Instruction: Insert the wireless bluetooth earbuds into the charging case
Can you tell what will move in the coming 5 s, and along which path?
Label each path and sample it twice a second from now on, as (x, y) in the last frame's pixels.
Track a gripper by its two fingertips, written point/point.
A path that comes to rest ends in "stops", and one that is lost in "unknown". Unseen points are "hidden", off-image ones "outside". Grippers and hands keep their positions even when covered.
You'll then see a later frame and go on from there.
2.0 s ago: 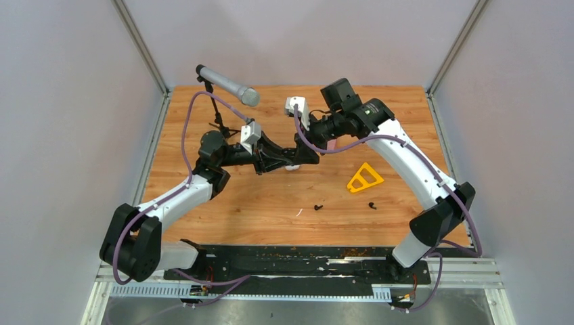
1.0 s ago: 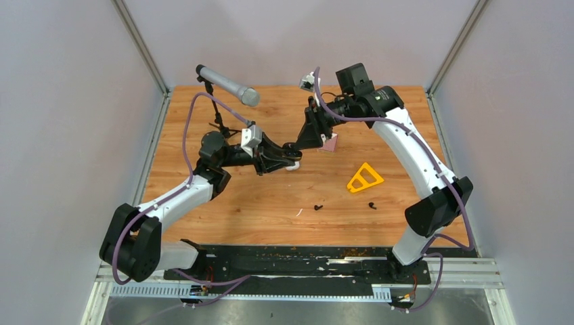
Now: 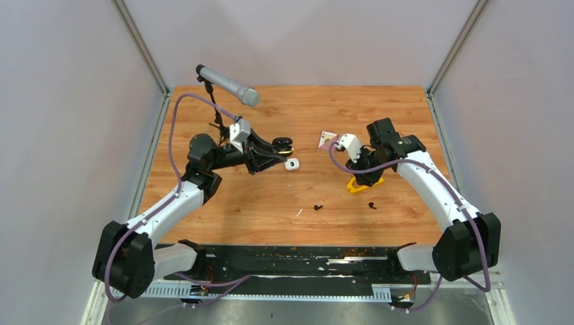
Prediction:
black charging case: (283, 145) (282, 146) (282, 147) (282, 147) (282, 147) (282, 146) (282, 146) (282, 148) (288, 149) (299, 147) (301, 145)
robot's left gripper: (286, 153)/(287, 157) (286, 155)/(286, 159) (285, 155)/(286, 160) (285, 155)/(286, 159) (285, 154)/(286, 158) (285, 154)/(286, 158) (285, 155)/(286, 159) (285, 158)/(286, 162) (293, 162)/(295, 166) (303, 151)/(304, 155) (306, 150)/(308, 154)
robot's right gripper: (358, 183)/(360, 179) (374, 193)/(376, 187) (379, 204)/(379, 196) (376, 205)/(376, 197) (370, 206)/(369, 200) (369, 207)/(368, 202) (368, 206)/(368, 202) (366, 199)/(366, 195) (337, 140)/(339, 135) (318, 136)/(319, 130) (306, 139)/(306, 134)

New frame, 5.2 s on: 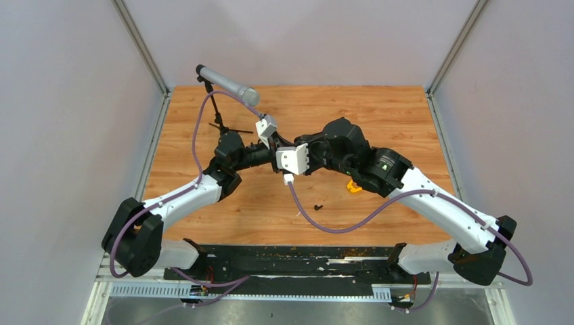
black charging case: (302, 144) (302, 144) (302, 144) (303, 146) (304, 147) hidden (292, 151) (280, 157) stops
robot's left gripper: (307, 152)/(308, 156) (308, 153)/(309, 157) (308, 153)/(309, 157) (308, 154)/(309, 158) (308, 155)/(309, 159) (307, 153)/(309, 157) (293, 158)/(294, 162) (283, 164)/(285, 168) stops
robot's right gripper: (302, 142)/(302, 137) (301, 143)/(301, 138) (300, 144)/(300, 140) (301, 149)/(300, 144) (301, 155)/(299, 142) (309, 154)/(309, 135) (345, 161)/(349, 153) (320, 205)/(320, 198) (320, 209)/(319, 204) (319, 212)/(318, 211) (321, 207)/(321, 207)

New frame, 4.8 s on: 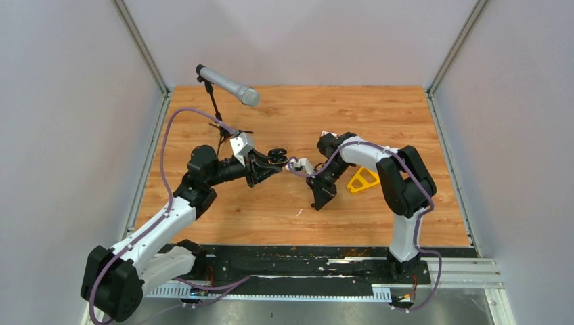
black earbud: (315, 206) (326, 197) (326, 197) (326, 197) (318, 200) (315, 202) (315, 202) (315, 202) (315, 202) (315, 202) hidden
robot's right gripper: (317, 208)/(317, 208) (331, 190)/(333, 189) (335, 184)/(336, 182) (333, 193)/(334, 190) (319, 197)/(320, 194) (317, 201)/(318, 198) (314, 201)/(315, 198) (316, 196)/(316, 192) (320, 194)/(318, 189) (320, 201)/(317, 195) (315, 201)/(311, 195)

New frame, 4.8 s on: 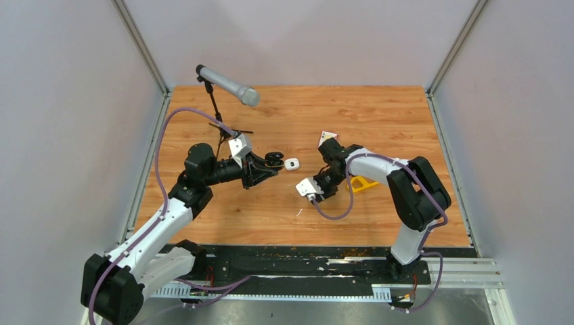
black charging case: (274, 160) (274, 159) (273, 159) (273, 159) (273, 159) (275, 158) (281, 156) (285, 154) stops
robot's left gripper: (276, 167)/(277, 171) (275, 166)/(277, 171) (275, 166)/(277, 170) (275, 165)/(277, 170) (275, 165)/(277, 169) (275, 165)/(277, 169) (280, 162)/(282, 167) (289, 161)/(291, 166) (289, 160)/(291, 165) stops
robot's right gripper: (316, 200)/(311, 194) (313, 205)/(309, 200) (313, 206)/(309, 202) (312, 207)/(308, 202) (311, 207)/(308, 202) (316, 206)/(315, 203) (330, 173)/(329, 169) (310, 152)/(309, 148) (303, 149)/(301, 146) (299, 145)/(297, 143) (297, 148)/(295, 146)

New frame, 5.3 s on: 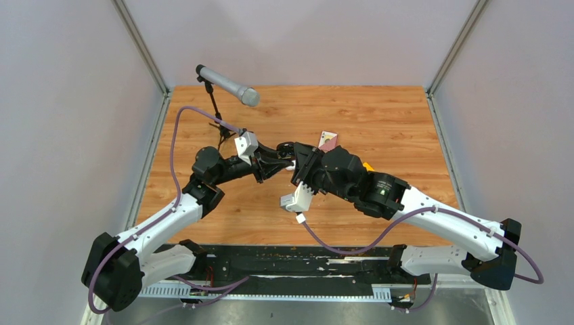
black charging case: (286, 150) (286, 150) (285, 149) (283, 147) (281, 144) (280, 142) stops
robot's left gripper: (290, 157)/(292, 161) (290, 157)/(292, 161) (290, 157)/(292, 161) (285, 151)/(288, 155) (285, 149)/(287, 153) stops
robot's right gripper: (297, 148)/(294, 146) (297, 149)/(294, 147) (296, 148)/(293, 147) (290, 140)/(287, 139) (291, 139)/(288, 138) (291, 138)/(289, 137) (291, 136)/(288, 135) (291, 134)/(288, 132) (291, 136)/(288, 135) (290, 136)/(287, 135) (290, 139)/(283, 136)

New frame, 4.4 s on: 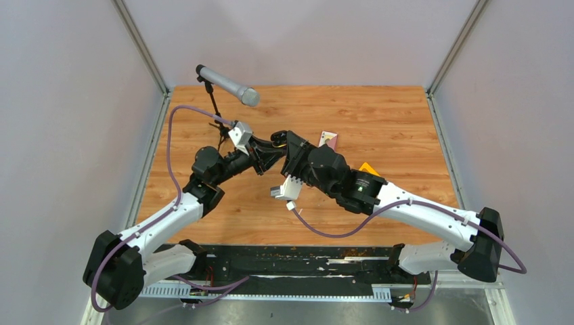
black charging case: (280, 139) (278, 141) (276, 142) (274, 144) (266, 151) (258, 159) (254, 157) (255, 155) stops
black earbud: hidden hidden hidden (296, 218) hidden hidden hidden hidden hidden (306, 207) (306, 207)
robot's left gripper: (285, 145)/(287, 149) (285, 145)/(287, 149) (285, 145)/(287, 148) (278, 149)/(280, 153) (268, 163)/(271, 167) (260, 165)/(262, 170) (255, 162)/(258, 167) (257, 160)/(260, 164) stops
robot's right gripper: (290, 136)/(288, 135) (289, 139)/(284, 136) (298, 140)/(289, 134) (348, 145)/(350, 134) (319, 203)/(320, 196) (292, 222)/(297, 213) (293, 220)/(298, 213) (305, 210)/(311, 200) (311, 205)/(314, 196) (315, 209)/(314, 201) (311, 210)/(308, 203)

